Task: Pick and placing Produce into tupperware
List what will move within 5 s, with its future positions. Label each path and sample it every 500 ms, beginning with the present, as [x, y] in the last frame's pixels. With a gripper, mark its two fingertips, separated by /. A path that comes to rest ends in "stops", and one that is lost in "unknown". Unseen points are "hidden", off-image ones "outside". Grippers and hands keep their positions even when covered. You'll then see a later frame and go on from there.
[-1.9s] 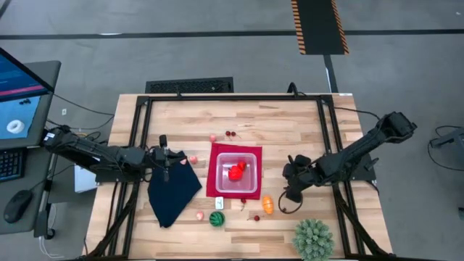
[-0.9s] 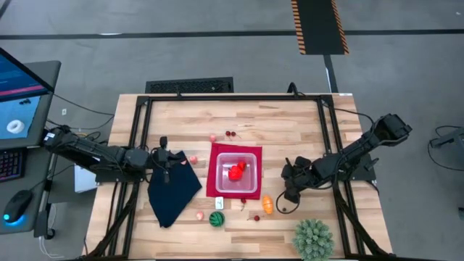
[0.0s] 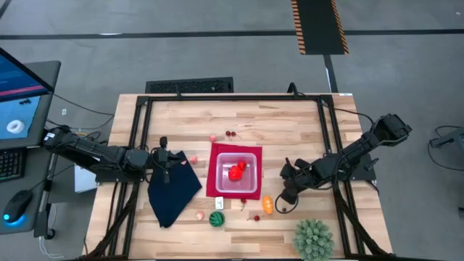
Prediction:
dark red cherry: hidden hidden hidden [261, 174] [252, 170] [245, 169] [242, 172] [238, 175] [233, 181] [230, 183] [230, 183]
robot's right gripper: [284, 184]/[284, 183] [281, 181]/[281, 181] [273, 179]/[273, 178] [259, 174]/[259, 173] [250, 169]/[250, 169] [242, 169]/[242, 169] [236, 173]/[236, 172] [236, 177]/[236, 176] [236, 179]/[236, 178] [252, 188]/[252, 188] [270, 205]/[270, 203]

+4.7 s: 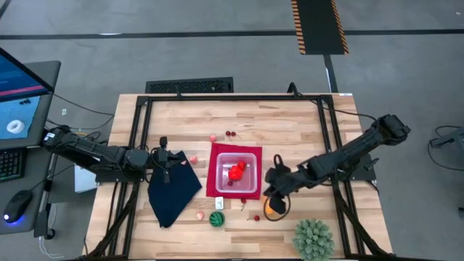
orange toy fruit: [268, 205] [268, 205] [268, 205] [268, 205] [269, 202] [269, 201] hidden hidden hidden [263, 199] [258, 203]
robot's right gripper: [264, 195]/[264, 194] [270, 208]/[271, 204] [263, 215]/[268, 203] [266, 210]/[271, 198] [270, 207]/[276, 195] [269, 204]/[276, 193] [267, 206]/[274, 195] [267, 202]/[274, 192] [268, 200]/[273, 192] [263, 204]/[268, 195] [259, 212]/[263, 202]

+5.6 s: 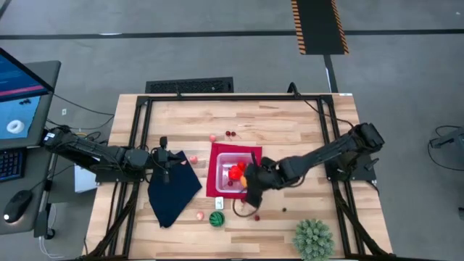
robot's right gripper: [247, 188]/[251, 178] [242, 180]/[247, 169] [245, 187]/[251, 173] [260, 205]/[265, 191] [272, 204]/[281, 193] [280, 209]/[289, 199] [277, 214]/[287, 204] [277, 219]/[286, 209] [278, 217]/[286, 208] [281, 214]/[284, 210] [277, 211]/[279, 208]

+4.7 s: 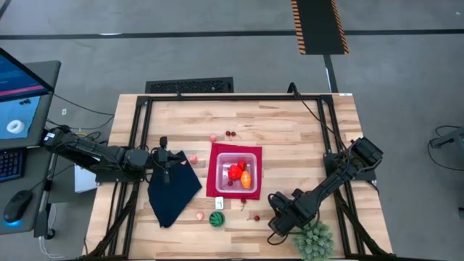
robot's right gripper: [281, 213]/[283, 210] [273, 210]/[275, 207] [257, 199]/[259, 195] [247, 185]/[249, 181] [241, 187]/[244, 179] [244, 198]/[247, 187] [251, 224]/[251, 214] [250, 225]/[250, 218] [250, 223]/[250, 217] stops

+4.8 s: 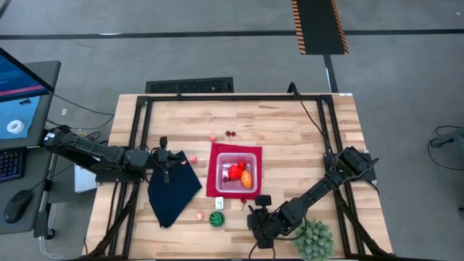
robot's right gripper: [253, 224]/[252, 218] [251, 221]/[250, 215] [252, 219]/[252, 214] [252, 218]/[252, 218] [249, 218]/[249, 218] [249, 218]/[249, 218] [249, 219]/[249, 218] [246, 217]/[246, 216] [238, 214]/[238, 213] [232, 190]/[232, 190] [230, 175]/[230, 175]

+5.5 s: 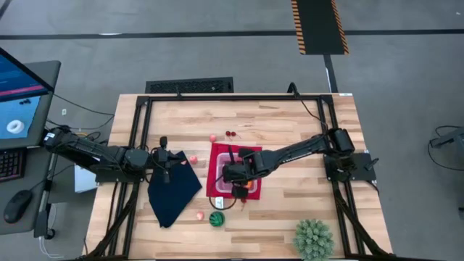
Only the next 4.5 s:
robot's right gripper: [236, 178]/[237, 173] [240, 200]/[241, 194] [233, 210]/[236, 204] [233, 209]/[237, 207] [229, 210]/[233, 208] [227, 203]/[232, 201] [233, 211]/[238, 210] [242, 206]/[247, 207] [240, 208]/[245, 209] [240, 210]/[244, 211]

